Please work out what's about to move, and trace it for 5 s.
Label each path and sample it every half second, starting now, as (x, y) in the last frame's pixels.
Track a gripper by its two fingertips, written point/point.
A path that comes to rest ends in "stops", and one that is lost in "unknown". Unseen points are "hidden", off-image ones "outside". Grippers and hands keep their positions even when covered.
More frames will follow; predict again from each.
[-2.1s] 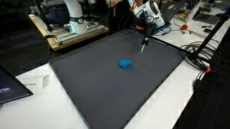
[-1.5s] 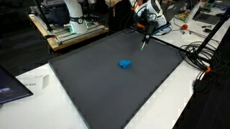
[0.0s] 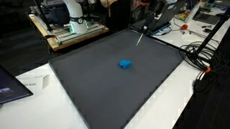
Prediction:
thin stick with teal tip: (140, 39) (133, 40) (129, 46) (126, 50) (126, 55) (125, 57) (125, 57) (129, 53) (130, 50) (131, 47) (132, 46)
gripper: (143, 33)/(143, 34) (135, 35)/(136, 34) (131, 41)/(131, 40) (127, 45)/(128, 45) (128, 50)/(128, 50) (126, 53)/(127, 52) (126, 53)/(127, 52) (130, 48)/(130, 47) (131, 44)/(132, 43) (132, 40)/(133, 40) (134, 39)/(135, 40)

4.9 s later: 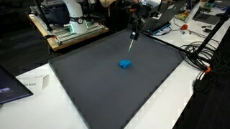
thin stick with teal tip: (131, 45) (133, 48) (134, 50) (135, 50) (134, 50) (133, 50) (132, 51) (131, 51) (129, 52) (128, 53) (126, 55)
gripper: (133, 39)/(134, 39) (136, 42)/(136, 42) (137, 45)/(137, 45) (138, 45)/(138, 45) (137, 46)/(138, 46) (136, 44)/(136, 43) (135, 44)/(135, 44) (132, 47)/(133, 46) (129, 48)/(130, 47) (126, 50)/(127, 48) (124, 52)/(125, 50)

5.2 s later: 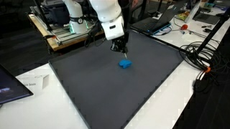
thin stick with teal tip: (125, 56) (125, 56) (123, 55) (123, 58) (123, 62) (121, 64) (121, 67) (122, 64) (123, 61) (123, 57) (124, 54)
gripper: (123, 53)/(124, 51) (123, 53)/(124, 51) (119, 53)/(120, 51) (118, 54)/(119, 52) (119, 62)/(120, 60) (116, 64)/(117, 62) (117, 67)/(118, 66) (118, 65)/(119, 63) (119, 59)/(120, 57) (120, 54)/(121, 53) (120, 51)/(121, 49)

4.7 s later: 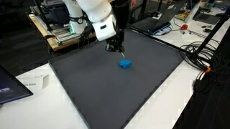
thin stick with teal tip: (123, 55) (124, 53) (125, 53) (125, 55) (124, 56) (124, 57) (125, 58) (125, 59) (126, 61) (125, 58) (125, 54)
gripper: (119, 52)/(121, 51) (122, 50)/(123, 49) (122, 49)/(123, 48) (123, 52)/(124, 50) (122, 53)/(123, 52) (123, 53)/(124, 52) (124, 54)/(125, 53) (124, 55)/(126, 54) (125, 57)/(126, 56) (124, 56)/(126, 55) (124, 49)/(126, 48)

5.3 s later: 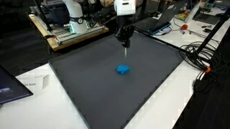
thin stick with teal tip: (126, 52) (126, 52) (129, 57) (129, 66) (128, 72) (126, 76) (126, 77) (125, 78) (126, 78) (129, 76) (132, 73)
gripper: (125, 47)/(126, 46) (125, 47)/(126, 46) (127, 52)/(129, 51) (128, 61)/(130, 60) (124, 69)/(126, 68) (123, 74)/(125, 73) (121, 77)/(123, 77) (120, 78)/(122, 78) (121, 78)/(123, 77) (128, 71)/(131, 70) (131, 68)/(133, 68)

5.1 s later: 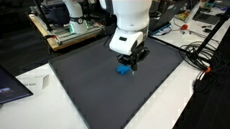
thin stick with teal tip: (133, 72) (132, 69) (131, 65) (129, 63) (127, 63) (125, 64) (123, 64) (125, 62) (127, 56) (129, 51) (128, 52)
gripper: (131, 68)/(133, 67) (131, 66)/(133, 65) (130, 59)/(132, 59) (131, 57)/(132, 56) (128, 57)/(130, 57) (126, 57)/(127, 58) (124, 58)/(126, 58) (126, 56)/(128, 56) (128, 50)/(130, 51) (131, 45)/(132, 46) (131, 45)/(132, 46)

